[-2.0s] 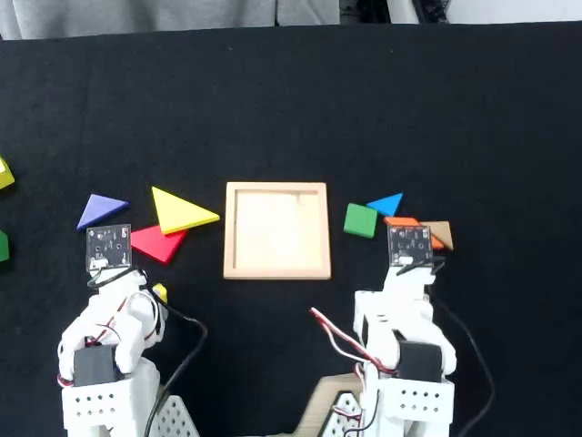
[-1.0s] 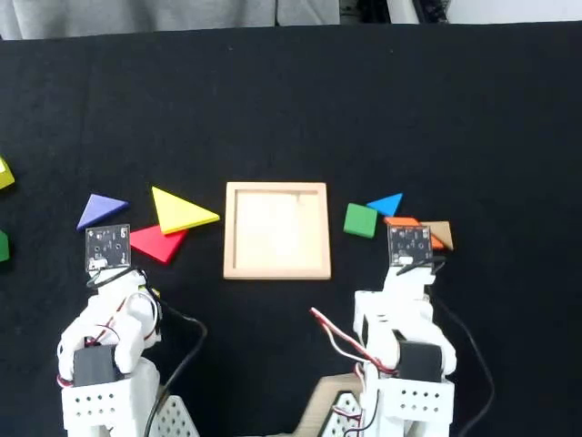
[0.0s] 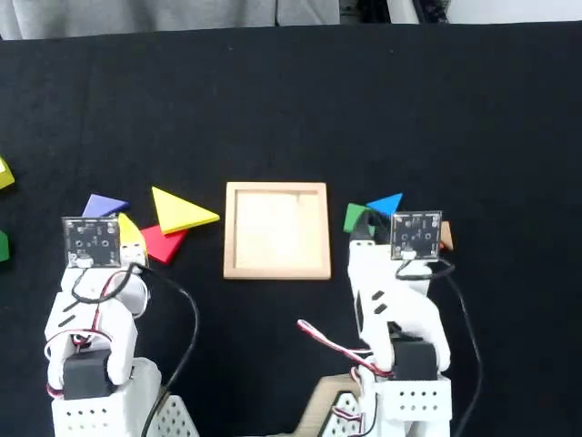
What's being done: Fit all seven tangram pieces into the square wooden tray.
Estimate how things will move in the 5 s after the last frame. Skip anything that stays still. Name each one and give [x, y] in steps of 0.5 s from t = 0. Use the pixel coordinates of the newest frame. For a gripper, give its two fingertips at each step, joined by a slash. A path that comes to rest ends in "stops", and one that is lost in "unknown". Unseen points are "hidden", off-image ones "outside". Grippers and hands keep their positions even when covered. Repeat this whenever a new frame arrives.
large yellow triangle: [178, 212] [178, 212] [178, 212] [178, 212] [178, 212] [178, 212] [178, 216] [178, 222] [178, 227] stops
left gripper: [115, 217]/[121, 214] [126, 184]/[133, 185] [146, 159]/[154, 161] [156, 163]/[164, 164] [162, 173]/[171, 173] [168, 184]/[178, 182] [162, 192]/[173, 193] [154, 201]/[165, 204] [145, 209]/[156, 215] [146, 212]/[166, 226] [147, 215]/[176, 237]
right gripper: [366, 211]/[373, 210] [354, 199]/[370, 195] [349, 208]/[366, 203] [348, 211]/[366, 207] stops

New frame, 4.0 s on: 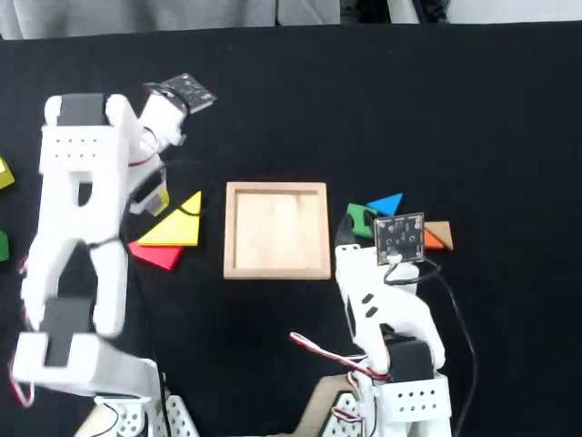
left gripper: [145, 209]/[156, 215] [146, 212]/[166, 226] [147, 215]/[176, 237] [148, 218]/[185, 248] [152, 221]/[188, 252] [156, 224]/[190, 256] [157, 219]/[191, 248] [159, 219]/[193, 248] [159, 218]/[198, 249] stops

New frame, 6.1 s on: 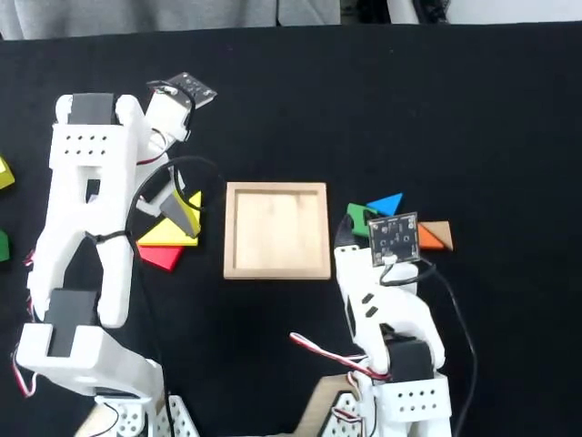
left gripper: [138, 209]/[195, 238] [144, 217]/[202, 242] [145, 219]/[204, 243] [145, 219]/[202, 242] [145, 219]/[176, 233] [145, 219]/[192, 239] [145, 219]/[223, 244] [143, 212]/[220, 238] [142, 215]/[209, 241] [146, 220]/[205, 252] [157, 224]/[211, 262]

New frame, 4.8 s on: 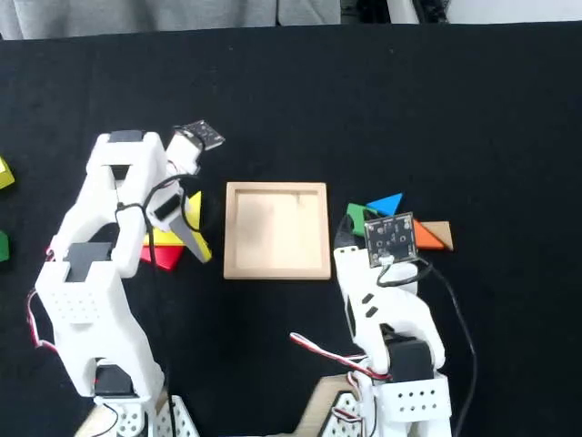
large yellow triangle: [178, 227] [178, 227] [178, 224] [176, 223] [175, 224] [185, 215] [203, 218] [220, 225] [238, 227] [246, 229] [247, 228]
left gripper: [152, 225]/[206, 262] [159, 223]/[212, 259] [157, 224]/[204, 253] [157, 224]/[198, 251] [158, 224]/[193, 251] [172, 215]/[209, 240] [193, 213]/[240, 230] [210, 218]/[261, 227] [225, 224]/[276, 225] [231, 227]/[282, 225] [231, 227]/[285, 224]
right gripper: [347, 215]/[365, 210] [347, 215]/[365, 210] [347, 215]/[365, 210] [347, 215]/[365, 210] [347, 215]/[365, 210] [347, 215]/[365, 210] [347, 215]/[365, 210] [353, 214]/[370, 210] [362, 212]/[379, 208] stops

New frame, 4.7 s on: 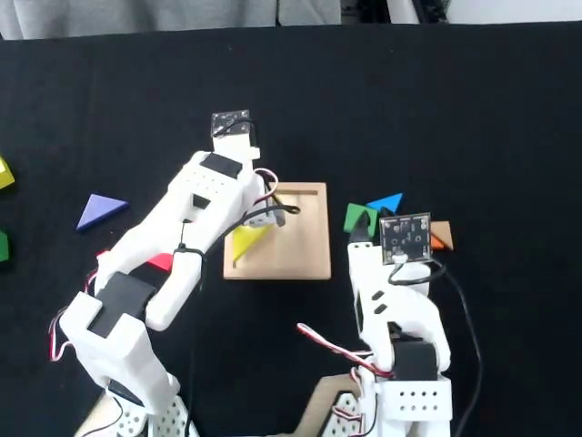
large yellow triangle: [246, 229] [247, 228] [234, 221] [237, 229] [252, 232] [255, 231] [258, 231] [259, 231] [258, 231] [256, 230] [254, 229]
square wooden tray: [277, 230] [277, 230] [277, 230] [277, 230] [288, 230] [291, 230] [291, 230] [291, 230] [290, 230] [288, 229] [284, 226]
left gripper: [231, 227]/[282, 225] [231, 227]/[286, 224] [218, 221]/[272, 215] [217, 233]/[272, 229] [229, 238]/[290, 229] [232, 229]/[300, 219] [237, 230]/[303, 223] [263, 235]/[330, 231] [280, 239]/[346, 237] [268, 240]/[331, 237] [242, 238]/[305, 235]

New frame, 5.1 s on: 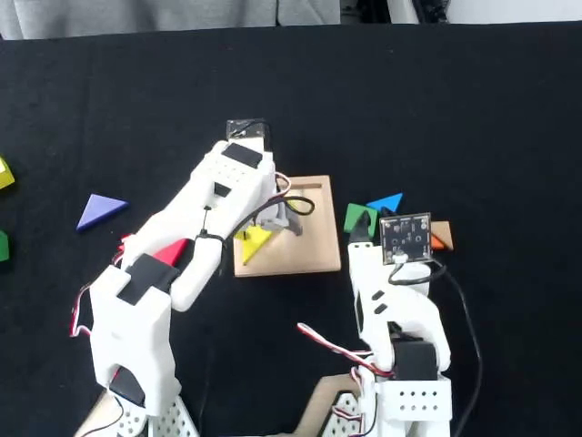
large yellow triangle: [254, 229] [254, 229] [254, 229] [254, 229] [254, 229] [246, 239] [233, 230] [227, 226] stops
square wooden tray: [284, 226] [284, 226] [284, 226] [284, 226] [284, 227] [274, 232] [257, 220] [250, 216] stops
left gripper: [237, 238]/[300, 234] [264, 223]/[326, 224] [291, 225]/[353, 227] [272, 216]/[332, 216] [268, 215]/[329, 215] [226, 211]/[286, 214] [208, 204]/[268, 214] [213, 211]/[269, 229] [232, 228]/[284, 254] [253, 245]/[294, 272] [270, 258]/[287, 268]
right gripper: [366, 211]/[383, 208] [366, 211]/[383, 208] [366, 211]/[383, 208] [366, 211]/[383, 208] [366, 211]/[383, 208] [366, 211]/[383, 208] [366, 211]/[383, 208] [372, 210]/[390, 207] [383, 209]/[402, 206] [392, 208]/[412, 205] [392, 208]/[411, 205]

